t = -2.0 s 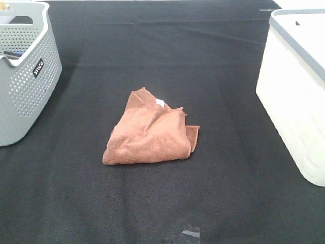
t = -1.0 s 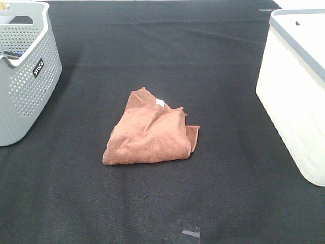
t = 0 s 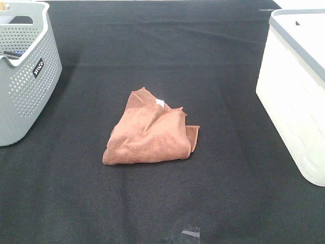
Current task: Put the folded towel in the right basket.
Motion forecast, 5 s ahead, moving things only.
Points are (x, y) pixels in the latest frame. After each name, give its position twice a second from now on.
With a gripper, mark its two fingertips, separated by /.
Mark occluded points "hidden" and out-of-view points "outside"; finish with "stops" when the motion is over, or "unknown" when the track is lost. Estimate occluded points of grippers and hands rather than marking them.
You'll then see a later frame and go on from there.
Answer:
black robot gripper: outside outside outside outside outside outside (272, 54)/(316, 71) (212, 89)/(255, 104) (188, 115)/(229, 131) (168, 119)/(203, 136) (148, 115)/(179, 133)

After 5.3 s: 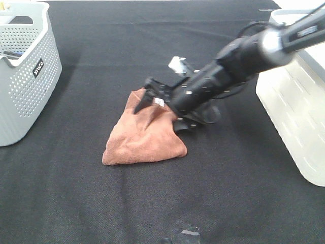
folded orange towel: (145, 133) (133, 135) (130, 107) (178, 37) (294, 5) hidden hidden hidden hidden hidden hidden
black robot gripper: (135, 113)/(162, 132) (127, 121)/(141, 130) (124, 95)/(130, 98) (170, 16)/(176, 19) outside outside outside outside outside outside outside

